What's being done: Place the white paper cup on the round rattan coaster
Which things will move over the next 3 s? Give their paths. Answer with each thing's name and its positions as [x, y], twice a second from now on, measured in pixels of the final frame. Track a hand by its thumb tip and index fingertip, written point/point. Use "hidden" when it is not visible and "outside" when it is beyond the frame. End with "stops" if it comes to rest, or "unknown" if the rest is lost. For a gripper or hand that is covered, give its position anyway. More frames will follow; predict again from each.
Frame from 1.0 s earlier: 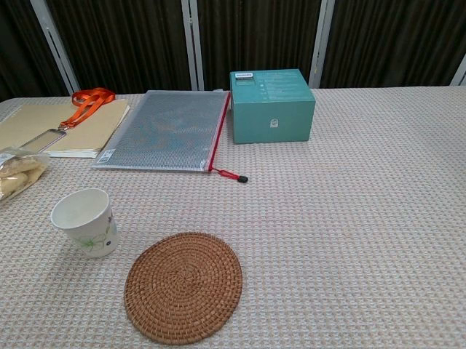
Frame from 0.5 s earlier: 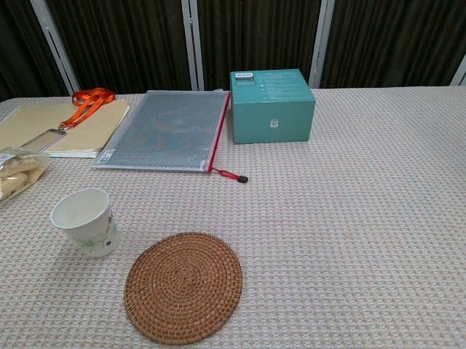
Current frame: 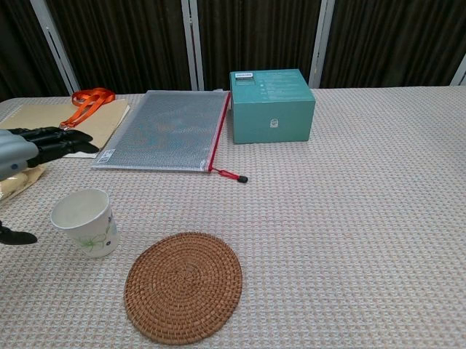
white paper cup: [86, 222] [87, 219] [112, 218] [157, 237] [173, 253] [173, 252] [168, 258]
robot hand: [36, 239]/[98, 150] [81, 244]/[118, 192] [114, 244]/[139, 202] [157, 267]/[186, 222] [161, 272]/[205, 206] [149, 247]/[215, 150] outside

